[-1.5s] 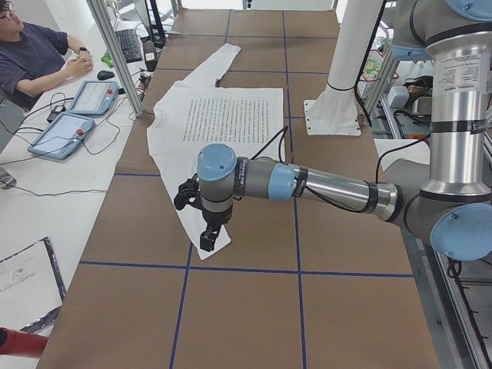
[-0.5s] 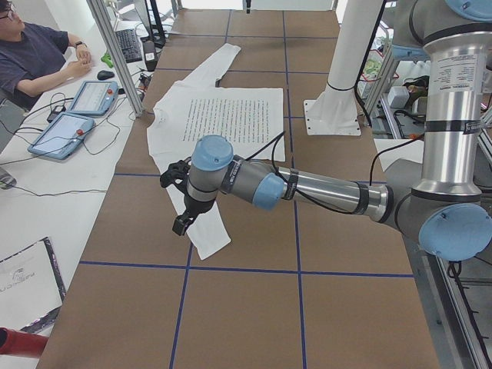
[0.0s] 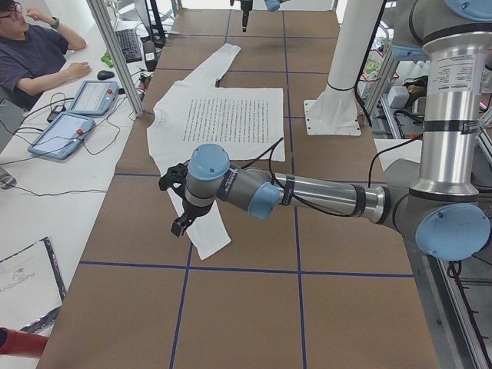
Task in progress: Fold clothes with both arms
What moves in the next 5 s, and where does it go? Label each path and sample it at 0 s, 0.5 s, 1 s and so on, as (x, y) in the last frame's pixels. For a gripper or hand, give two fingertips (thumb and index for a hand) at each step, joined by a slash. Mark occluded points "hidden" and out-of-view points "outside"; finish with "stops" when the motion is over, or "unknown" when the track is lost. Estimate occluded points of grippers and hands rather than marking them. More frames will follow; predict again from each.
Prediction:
hand on the right: (29, 16)/(22, 12) (28, 17)/(22, 12) (28, 17)/(22, 12) (27, 16)/(21, 11) (26, 12)/(20, 8) (26, 8)/(19, 5) (25, 6)/(18, 3) (25, 10)/(18, 7) (25, 14)/(18, 11) stops
robot's right gripper: (245, 31)/(246, 25) (241, 44)/(243, 38) (239, 47)/(240, 41) (238, 49)/(240, 43) (237, 51)/(239, 46) (236, 48)/(236, 48) (222, 47)/(222, 46) (209, 69)/(209, 69) (201, 88)/(201, 88) (206, 108)/(206, 107) (210, 117)/(210, 117)

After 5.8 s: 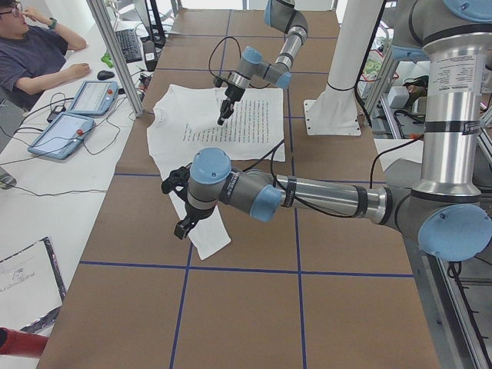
hand on the left: (84, 64)/(91, 68) (84, 64)/(91, 68) (84, 64)/(91, 68) (84, 64)/(91, 68) (84, 64)/(91, 68) (84, 64)/(91, 68) (83, 65)/(90, 68) (82, 65)/(89, 68) (40, 90)/(46, 95) (14, 110)/(18, 117) (15, 117)/(16, 125)
hand on the right: (25, 16)/(17, 12) (25, 16)/(18, 12) (25, 16)/(18, 12) (25, 16)/(18, 12) (25, 16)/(17, 12) (41, 4)/(35, 2) (46, 2)/(40, 0) (48, 2)/(41, 0) (46, 2)/(38, 0) (41, 6)/(33, 3) (35, 13)/(27, 8)
robot's left gripper: (184, 235)/(204, 215) (187, 237)/(206, 216) (189, 230)/(208, 210) (193, 231)/(207, 210) (198, 247)/(209, 225) (211, 246)/(217, 228) (219, 244)/(225, 227) (223, 244)/(228, 229) (224, 246)/(228, 232) (225, 243)/(227, 236) (225, 242)/(227, 238)
robot's right gripper: (220, 125)/(220, 124) (221, 125)/(220, 117) (207, 103)/(209, 94) (201, 68)/(201, 60) (209, 41)/(208, 34) (216, 36)/(216, 29) stops

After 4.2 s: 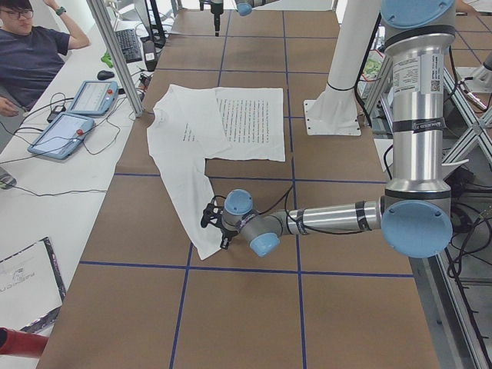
white long-sleeved printed shirt: (210, 138) (210, 138) (210, 138) (210, 138) (210, 138) (210, 138) (210, 136) (211, 131) (213, 126) (215, 124) (216, 123)
hand on the left: (14, 106)/(18, 113) (15, 113)/(17, 120) (15, 120)/(16, 128) (16, 127)/(15, 135) (17, 127)/(15, 135) (17, 126)/(15, 135) (17, 126)/(15, 135) (17, 126)/(15, 135) (17, 126)/(15, 135) (36, 59)/(33, 60) (50, 18)/(49, 15)
hand on the right: (44, 2)/(36, 0) (38, 9)/(30, 5) (33, 16)/(25, 11) (27, 22)/(19, 16) (28, 19)/(21, 13) (30, 16)/(22, 10) (29, 19)/(21, 13) (28, 22)/(20, 15) (27, 24)/(19, 17) (34, 19)/(26, 13) (38, 15)/(31, 10)
robot's left gripper: (224, 245)/(228, 233) (225, 242)/(227, 237) (226, 241)/(227, 238) (227, 241)/(228, 237) (227, 237)/(227, 236) (219, 210)/(220, 209) (204, 169)/(204, 169) (207, 126)/(208, 125) (218, 100)/(218, 100) (232, 96)/(232, 95) (240, 93)/(240, 93)

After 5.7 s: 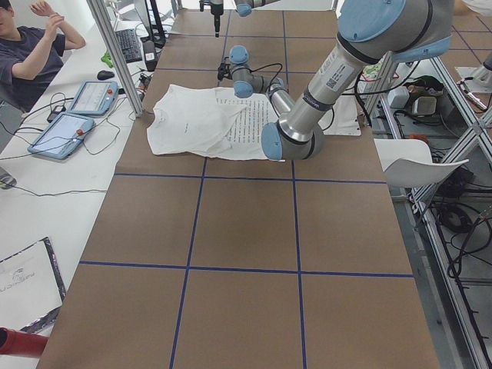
hand on the left: (58, 18)/(64, 18) (36, 75)/(42, 78) (23, 110)/(29, 115) (24, 109)/(29, 114) (25, 109)/(30, 114) (19, 84)/(25, 90) (12, 57)/(20, 64) (10, 50)/(18, 58) (12, 66)/(19, 76) (14, 82)/(20, 93) (18, 96)/(24, 104)
hand on the right: (38, 13)/(31, 8) (68, 37)/(71, 34) (83, 49)/(90, 46) (71, 39)/(71, 34) (59, 28)/(52, 21) (45, 27)/(38, 20) (31, 26)/(24, 19) (24, 27)/(17, 20) (25, 28)/(17, 22) stops
robot's left gripper: (240, 95)/(241, 90) (238, 102)/(242, 87) (220, 119)/(227, 105) (208, 126)/(218, 113) (202, 133)/(215, 120) (202, 136)/(215, 124) stops
robot's right gripper: (218, 37)/(218, 30) (216, 41)/(217, 34) (213, 52)/(214, 45) (213, 67)/(215, 59) (217, 83)/(220, 73) (220, 101)/(222, 89) (221, 110)/(223, 97) (225, 115)/(226, 101) (222, 112)/(223, 97) (220, 107)/(221, 92) (219, 103)/(219, 88)

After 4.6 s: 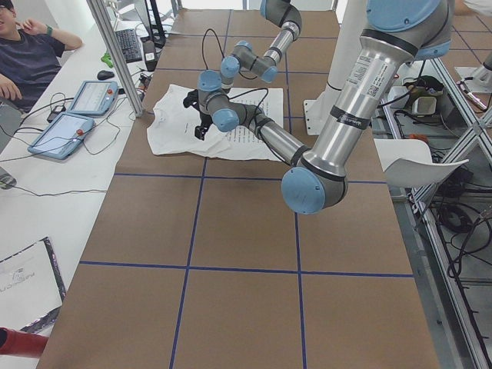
hand on the left: (15, 86)/(21, 98) (19, 99)/(25, 107) (24, 110)/(29, 115) stops
hand on the right: (25, 30)/(18, 25) (23, 31)/(16, 25) (21, 31)/(14, 25) (20, 28)/(13, 21) (20, 25)/(12, 16) stops
robot's left gripper: (203, 139)/(216, 126) (203, 139)/(216, 126) (203, 139)/(216, 126) (203, 139)/(216, 126) (203, 138)/(216, 126) (204, 138)/(216, 125) (204, 138)/(217, 125) (216, 142)/(227, 127) (248, 150)/(254, 133) (273, 154)/(274, 138) (279, 157)/(278, 144)
robot's right gripper: (220, 106)/(220, 91) (218, 103)/(218, 88) (215, 105)/(218, 91) (218, 106)/(220, 92) (222, 101)/(224, 86) (228, 87)/(227, 72) (228, 83)/(226, 69) (239, 81)/(240, 70) (261, 81)/(262, 70) (273, 83)/(274, 74) (274, 82)/(275, 74)

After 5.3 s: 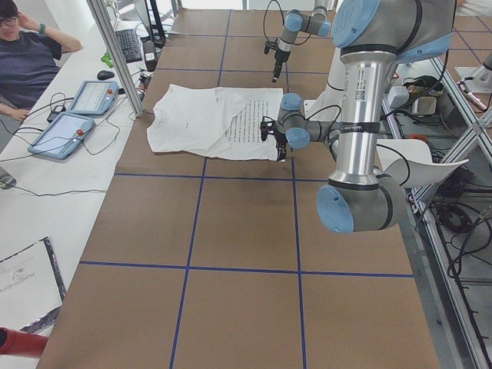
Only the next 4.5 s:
robot's left gripper: (278, 160)/(278, 148) (278, 161)/(277, 150) (280, 161)/(279, 151) (281, 161)/(280, 151) (281, 160)/(281, 153) (281, 157)/(281, 156) (282, 152)/(282, 152) (283, 146)/(283, 146) stops
robot's right gripper: (274, 82)/(275, 74) (274, 82)/(275, 74) (274, 82)/(275, 74) (274, 83)/(275, 74) (275, 83)/(276, 74) (275, 83)/(276, 74) (275, 83)/(276, 75) (278, 87)/(280, 79) (281, 91)/(282, 84) (281, 92)/(282, 86)

